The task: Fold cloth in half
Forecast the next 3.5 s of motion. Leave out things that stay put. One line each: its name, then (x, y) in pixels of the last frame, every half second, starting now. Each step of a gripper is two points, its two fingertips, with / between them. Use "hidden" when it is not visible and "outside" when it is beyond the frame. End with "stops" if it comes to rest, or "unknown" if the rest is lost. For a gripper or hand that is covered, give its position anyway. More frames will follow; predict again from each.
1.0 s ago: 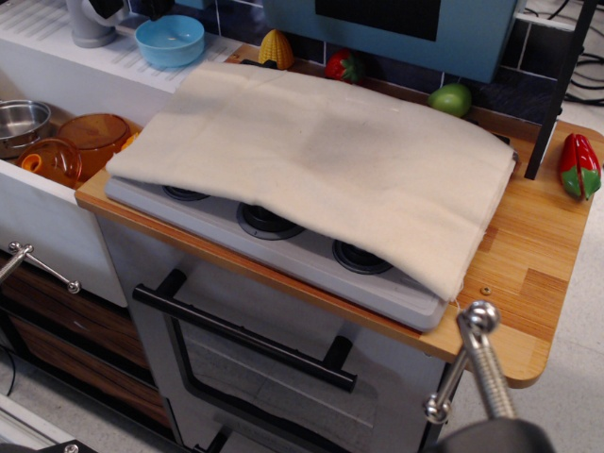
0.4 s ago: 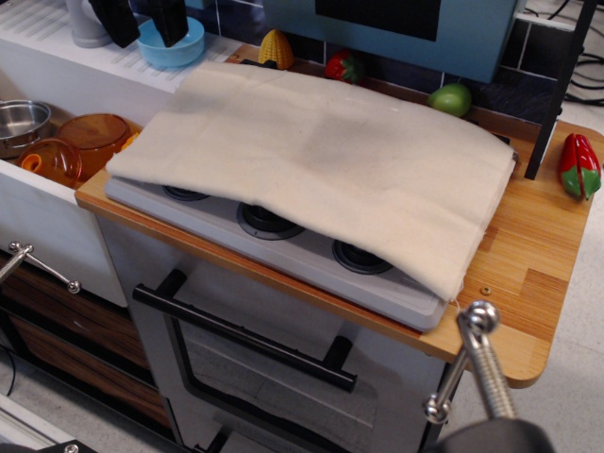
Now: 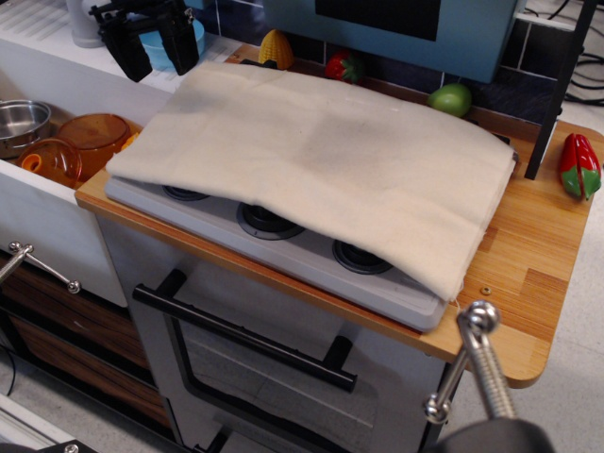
cream cloth: (323, 159) (323, 159) (323, 159) (324, 155) (338, 154) (374, 161) (427, 187) (439, 193)
black robot gripper: (140, 79)/(184, 73) (133, 118)/(177, 116) (145, 128)/(176, 128) (173, 100)/(185, 106) (219, 59)/(230, 65) (338, 64)/(351, 70) (460, 127)/(477, 135) (536, 213)/(559, 220)

